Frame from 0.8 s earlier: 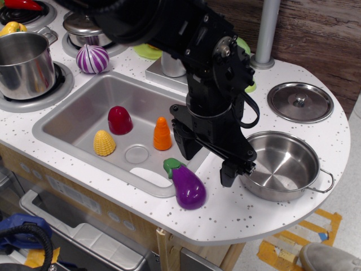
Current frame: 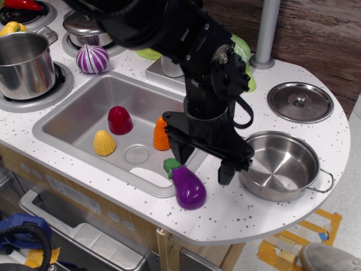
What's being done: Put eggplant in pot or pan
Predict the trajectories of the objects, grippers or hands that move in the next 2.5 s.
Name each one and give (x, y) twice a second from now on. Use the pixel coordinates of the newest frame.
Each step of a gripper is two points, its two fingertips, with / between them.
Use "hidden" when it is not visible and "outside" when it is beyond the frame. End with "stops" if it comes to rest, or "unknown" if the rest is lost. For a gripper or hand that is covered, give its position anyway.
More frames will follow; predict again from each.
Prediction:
purple toy eggplant: (186, 185) (186, 185) (186, 185) (186, 186) (183, 190) (197, 170)
black robot gripper: (181, 163)/(224, 183) (177, 168)/(222, 180) (174, 174)/(221, 177) (169, 183)/(214, 183) (169, 182)/(202, 183) (183, 159)/(213, 161)

